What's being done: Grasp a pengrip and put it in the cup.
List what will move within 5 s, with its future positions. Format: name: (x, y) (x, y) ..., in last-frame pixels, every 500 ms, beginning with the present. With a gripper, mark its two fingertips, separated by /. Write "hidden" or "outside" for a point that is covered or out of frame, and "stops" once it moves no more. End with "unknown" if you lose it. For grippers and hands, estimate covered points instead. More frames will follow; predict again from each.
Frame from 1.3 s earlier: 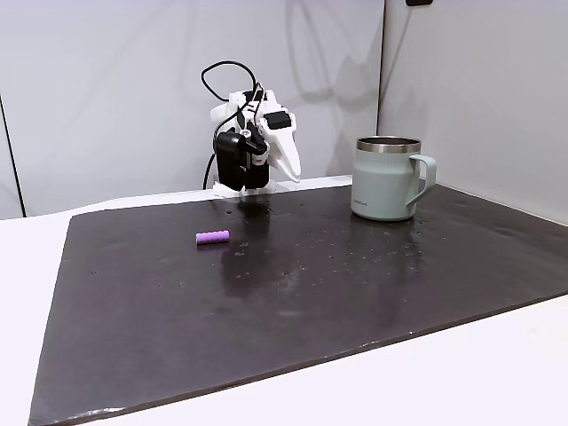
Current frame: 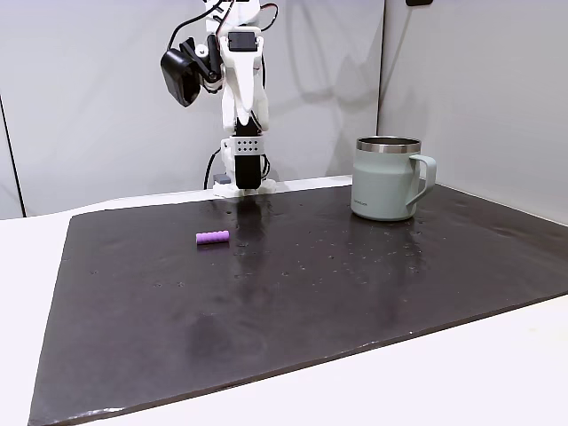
purple pen grip: (212, 237) (212, 237) (212, 237) (212, 237) (211, 236) (209, 221) (223, 131) (274, 108) (342, 110) hidden hidden
white robot gripper: (243, 122)/(244, 124) (225, 160)/(231, 165) (208, 199)/(218, 206) (203, 229)/(217, 239) (208, 235)/(212, 241) (204, 221)/(207, 226) (222, 129)/(222, 132) (272, 107)/(274, 109) (338, 110)/(343, 112) (365, 114)/(388, 107) (382, 118)/(426, 100)

